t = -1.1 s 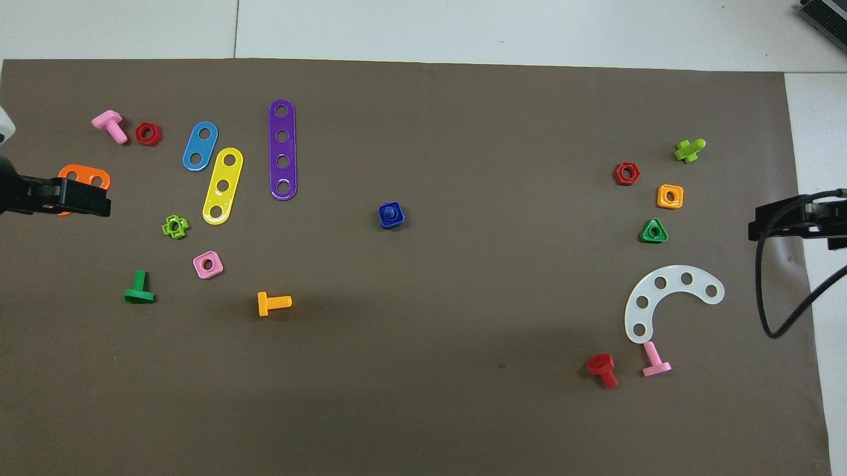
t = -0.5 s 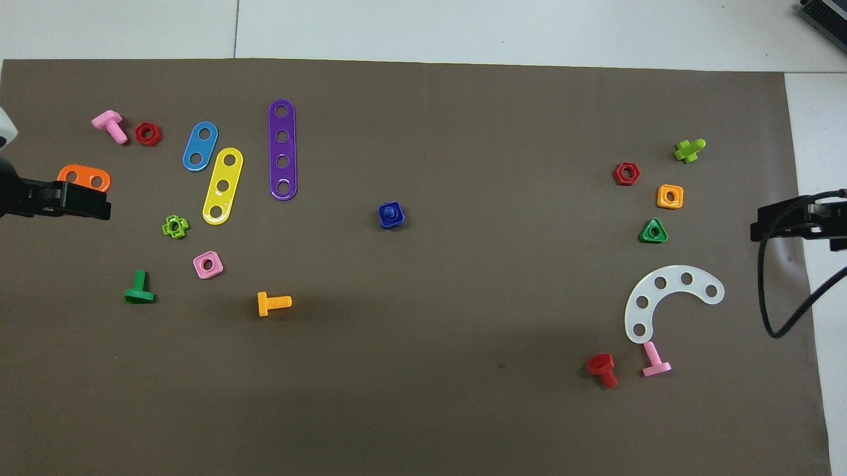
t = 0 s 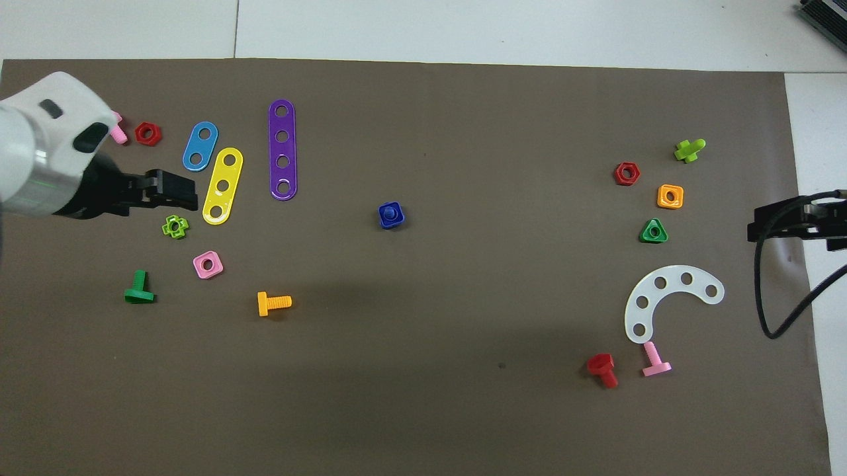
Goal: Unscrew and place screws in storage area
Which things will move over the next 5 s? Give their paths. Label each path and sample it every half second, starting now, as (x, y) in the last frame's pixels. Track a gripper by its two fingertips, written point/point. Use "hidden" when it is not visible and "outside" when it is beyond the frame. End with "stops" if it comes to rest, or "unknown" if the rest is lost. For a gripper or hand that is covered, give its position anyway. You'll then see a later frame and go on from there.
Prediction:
blue square nut: (390, 214) (390, 214) (390, 214) (390, 214) (390, 214) (390, 214) hidden (336, 185) (289, 214) (276, 230) (277, 231)
robot's left gripper: (188, 200)/(124, 206) (327, 170)/(273, 183) (394, 187)/(349, 197) (403, 200)/(363, 206) (401, 209)/(372, 213) (398, 210)/(374, 213) (394, 210)/(371, 213) (356, 179)/(332, 185) (275, 208)/(252, 209) (290, 227)/(253, 227) (235, 208)/(183, 208)
robot's right gripper: (830, 241)/(755, 233) (830, 241)/(755, 233) (829, 241)/(754, 233) (830, 241)/(755, 233) (830, 241)/(755, 233) (830, 242)/(755, 233) (829, 242)/(754, 233) (725, 206)/(656, 201) (496, 189)/(442, 182) (417, 188)/(369, 181) (403, 210)/(368, 208)

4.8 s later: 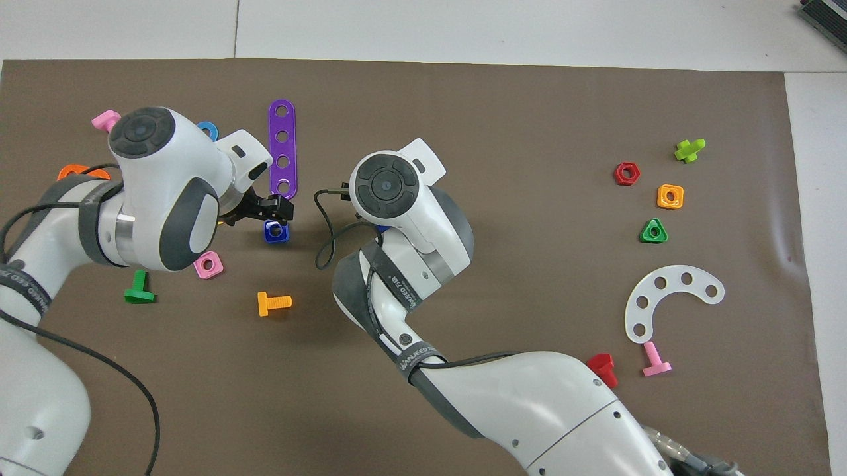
blue triangular-head screw: (386, 219) hidden hidden hidden hidden hidden (596, 205) (621, 235) (621, 238) (614, 235) (611, 234)
robot's left gripper: (280, 217)/(232, 218) (170, 219)/(113, 217) (109, 223)/(41, 220) (96, 233)/(24, 230) (84, 236)/(8, 234) stops
robot's right gripper: (409, 199)/(365, 194) (397, 211)/(374, 210) (394, 212)/(378, 211) (393, 212)/(378, 211) (392, 208)/(383, 208) (474, 158)/(463, 158) (609, 191)/(599, 192) (638, 223)/(628, 224) (630, 226)/(621, 227) (643, 222)/(612, 223) (714, 198)/(657, 200)

